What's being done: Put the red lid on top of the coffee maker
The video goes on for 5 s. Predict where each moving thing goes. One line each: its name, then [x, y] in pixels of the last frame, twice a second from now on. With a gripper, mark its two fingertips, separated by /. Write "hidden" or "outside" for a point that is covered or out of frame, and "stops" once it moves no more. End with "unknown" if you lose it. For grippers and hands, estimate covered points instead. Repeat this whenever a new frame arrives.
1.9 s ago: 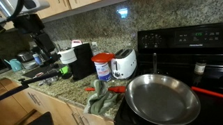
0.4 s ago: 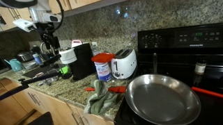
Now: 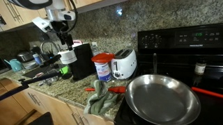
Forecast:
gripper: [70, 50]/[64, 44] [75, 45]/[69, 39] [76, 44]/[71, 36] [89, 42]/[86, 33] [102, 51]/[99, 42] [106, 54]/[102, 45] [109, 57]/[106, 49] [115, 65]/[113, 56] [110, 63]/[108, 54] [106, 64]/[104, 54] [106, 65]/[104, 56]

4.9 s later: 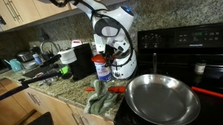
red lid: [103, 57] [103, 57] [103, 57] [103, 57] [103, 57] [102, 58] [99, 58] [92, 56] [91, 50] [89, 51] [88, 59]
gripper: [106, 66]/[104, 56] [108, 64]/[104, 54] [108, 66]/[105, 56] [107, 68]/[104, 58] [107, 67]/[103, 58] [105, 64]/[103, 60] [102, 62]/[102, 62] [95, 56]/[95, 56] [94, 42]/[94, 42] [99, 42]/[99, 42] [93, 52]/[93, 52]

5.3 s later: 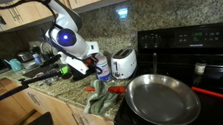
red lid: [88, 62] [89, 62] [87, 60] [85, 57] [84, 55] [83, 52] [83, 52] [83, 50] [79, 46] [76, 46] [72, 47]
gripper: [93, 58]/[93, 58] [90, 63]/[90, 63] [88, 59]/[88, 59] [87, 61]/[87, 61] [84, 55]/[84, 55] [87, 45]/[87, 45] [89, 46]/[89, 46] [88, 44]/[88, 44] [80, 44]/[80, 44] [79, 38]/[79, 38] [76, 40]/[76, 40]

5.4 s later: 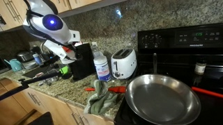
red lid: [70, 47] [71, 48] [76, 52] [82, 57] [85, 58] [84, 51] [83, 45] [80, 44] [78, 43] stops
gripper: [72, 46]/[72, 46] [73, 47]/[73, 47] [80, 56]/[80, 56] [87, 60]/[87, 60] [88, 56]/[88, 56] [87, 47]/[87, 47] [87, 38]/[87, 38] [83, 35]/[83, 35] [82, 39]/[82, 39] stops

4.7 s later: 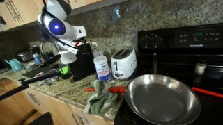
red lid: [78, 43] [77, 42] [78, 43] [79, 43] [81, 43] [83, 43] [82, 43] [80, 43] [81, 44] stops
gripper: [81, 39]/[81, 39] [81, 36]/[81, 36] [82, 38]/[82, 38] [83, 38]/[83, 38] [85, 41]/[82, 38] [88, 43]/[79, 38] [87, 44]/[78, 40] [83, 44]/[75, 40] [84, 43]/[75, 40] [85, 41]/[76, 38] [78, 44]/[69, 41]

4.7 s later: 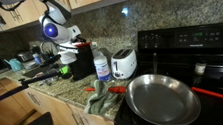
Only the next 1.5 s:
gripper: [85, 41]/[76, 39] [78, 44]/[69, 41] stops

